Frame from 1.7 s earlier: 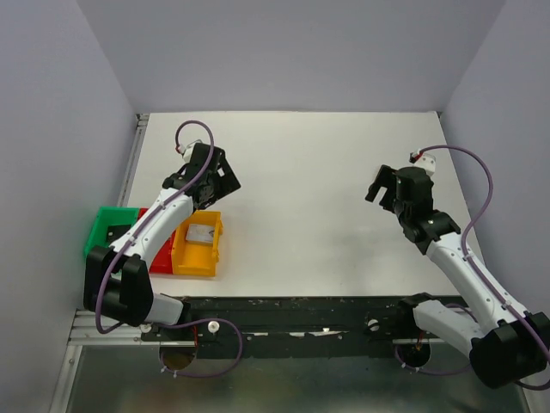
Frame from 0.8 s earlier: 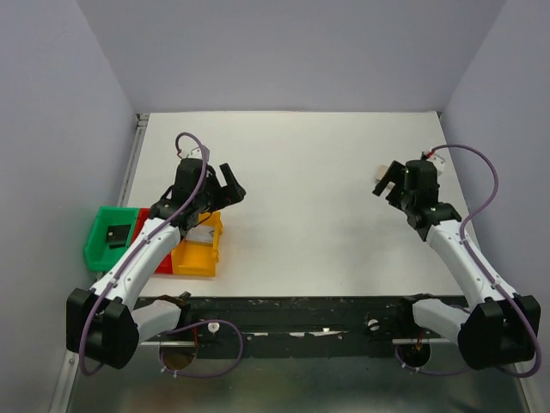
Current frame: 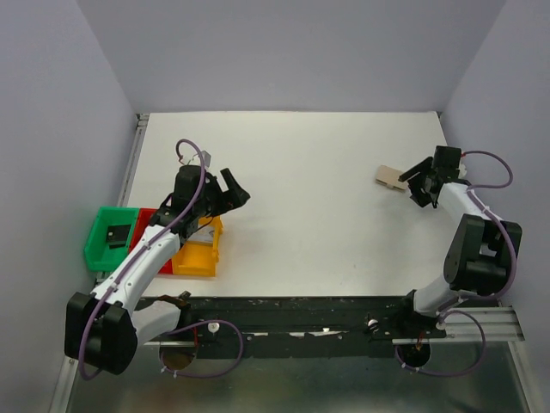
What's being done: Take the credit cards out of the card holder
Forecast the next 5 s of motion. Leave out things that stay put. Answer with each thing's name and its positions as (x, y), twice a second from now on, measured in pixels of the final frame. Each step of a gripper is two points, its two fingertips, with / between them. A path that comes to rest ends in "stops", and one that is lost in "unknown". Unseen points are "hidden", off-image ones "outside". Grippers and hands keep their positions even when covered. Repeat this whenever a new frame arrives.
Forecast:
beige card holder: (391, 178) (391, 178) (391, 178) (391, 178) (391, 178) (392, 180) (393, 189) (384, 204) (369, 212) (369, 212) (361, 215)
robot's left gripper: (227, 203)/(249, 195) (229, 204)/(250, 196) (230, 206)/(250, 197) (231, 206)/(251, 197) (239, 208)/(258, 200) (248, 211)/(268, 205) (249, 211)/(270, 205) (255, 210)/(275, 205) (256, 212)/(277, 208) (256, 216)/(277, 212) (258, 220)/(278, 215)
robot's right gripper: (402, 180)/(412, 196) (402, 181)/(410, 195) (403, 179)/(409, 189) (404, 179)/(412, 189) (400, 172)/(411, 181) (384, 175)/(398, 181) (386, 191)/(401, 195) (362, 206)/(377, 206) (356, 197)/(377, 200) (364, 198)/(382, 206) (348, 211)/(366, 216)

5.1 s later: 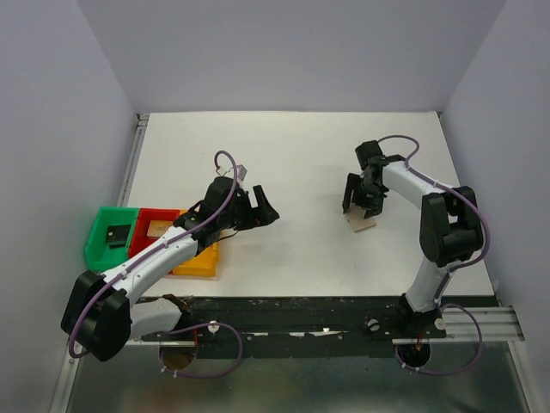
beige card holder: (359, 216) (363, 218) (366, 218) (369, 218) (371, 218) (350, 201) (304, 180) (293, 195) (291, 202) (291, 206) (291, 207)
robot's left gripper: (258, 220)/(278, 215) (258, 220)/(278, 216) (257, 222)/(278, 217) (257, 222)/(278, 217) (257, 222)/(278, 217) (255, 220)/(276, 216) (241, 194)/(256, 190) (255, 180)/(257, 189) (275, 186)/(270, 200) (286, 190)/(280, 202) (284, 197)/(284, 197)
robot's right gripper: (345, 212)/(365, 217) (348, 214)/(370, 215) (350, 216)/(370, 212) (357, 218)/(365, 216) (361, 217)/(361, 217) (348, 200)/(348, 200) (310, 183)/(310, 183) (305, 199)/(305, 199) (307, 202)/(307, 202) (307, 206)/(307, 206) (307, 207)/(307, 207)

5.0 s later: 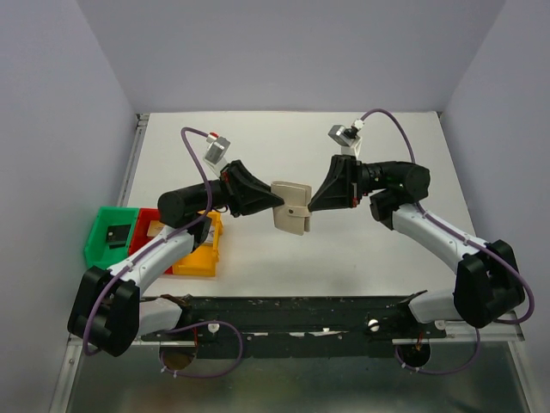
beige card holder: (291, 207) (291, 209) (289, 204) (287, 198) (286, 193) (292, 192) (295, 196) (296, 203) (297, 207) (292, 209) (283, 207)
robot's left gripper: (284, 197)/(284, 197) (282, 200)/(282, 200) (280, 191)/(280, 191) (279, 190)/(279, 190) (278, 186)/(278, 186) (286, 188)/(286, 188) (282, 180)/(288, 191) (282, 182)/(283, 193) (289, 192)/(288, 198) (290, 193)/(290, 197) (284, 187)/(284, 187)
robot's right gripper: (307, 207)/(307, 207) (315, 196)/(314, 180) (305, 206)/(313, 196) (306, 207)/(314, 194) (306, 212)/(310, 195) (294, 210)/(297, 202) (292, 210)/(292, 208) (297, 219)/(295, 216) (298, 223)/(296, 220) (298, 223)/(295, 218) (306, 206)/(311, 190)

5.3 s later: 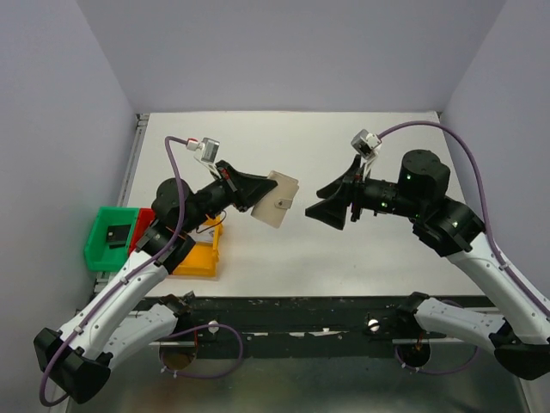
beige card holder: (275, 199) (272, 191) (273, 189) (277, 197) (278, 198) (273, 190) (271, 187) (273, 189) stops
robot's left gripper: (276, 180)/(276, 180) (270, 171)/(270, 171) (271, 170)/(271, 170) (269, 179)/(275, 187) (274, 190)/(274, 190) (270, 170)/(270, 170) (269, 177)/(269, 177) (270, 179)/(270, 179) (273, 180)/(273, 180) (272, 184)/(272, 184) (271, 185)/(271, 185)
robot's right gripper: (306, 210)/(316, 193) (285, 209)/(292, 198) (275, 199)/(275, 197) (281, 208)/(281, 206) (289, 214)/(284, 205) (293, 189)/(306, 176) (282, 193)/(299, 182) (278, 189)/(296, 179) (274, 189)/(290, 180) (276, 192)/(287, 185) (278, 191)/(280, 190)

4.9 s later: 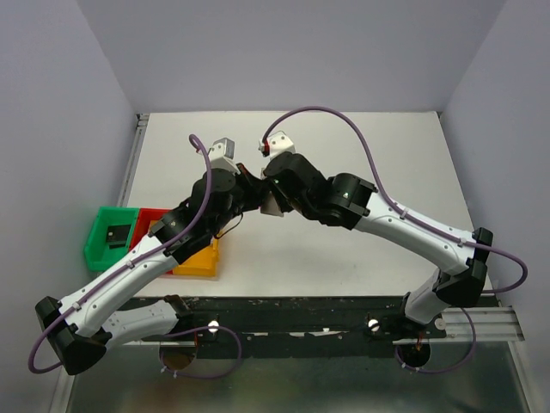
beige card holder: (272, 192) (272, 192) (271, 192) (272, 190) (274, 191) (284, 196) (285, 193) (288, 192) (291, 193) stops
robot's left gripper: (271, 184)/(271, 184) (270, 185)/(270, 185) (269, 183)/(269, 183) (265, 183)/(265, 183) (269, 182)/(269, 182) (281, 186)/(281, 186) (281, 181)/(281, 181) (284, 181)/(284, 181) stops
robot's right gripper: (277, 191)/(282, 188) (279, 191)/(279, 191) (287, 190)/(287, 190) (311, 188)/(311, 188) (316, 189)/(331, 184) (306, 192)/(322, 177) (306, 200)/(321, 186) (304, 197)/(316, 183) (306, 198)/(315, 186) stops

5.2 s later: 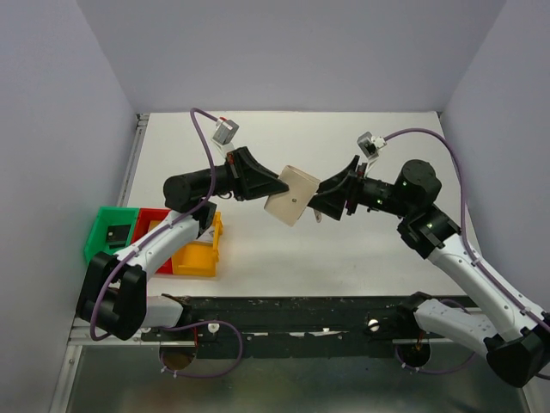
beige card holder: (292, 195) (298, 201) (301, 203) (302, 208) (298, 215) (297, 216) (296, 217) (295, 219) stops
robot's left gripper: (288, 184)/(288, 184) (295, 189)/(295, 189) (282, 175)/(285, 189) (291, 199)/(301, 214) (288, 205)/(297, 218) (289, 207)/(299, 221) (292, 214)/(292, 214) (291, 211)/(291, 211) (291, 209)/(298, 215) (287, 205)/(296, 217) (288, 212)/(299, 225)
robot's right gripper: (306, 200)/(313, 188) (302, 197)/(303, 195) (306, 193)/(306, 193) (303, 211)/(303, 211) (303, 215)/(303, 215) (303, 215)/(303, 215) (304, 217)/(304, 217) (305, 220)/(307, 220) (305, 221)/(305, 221) stops

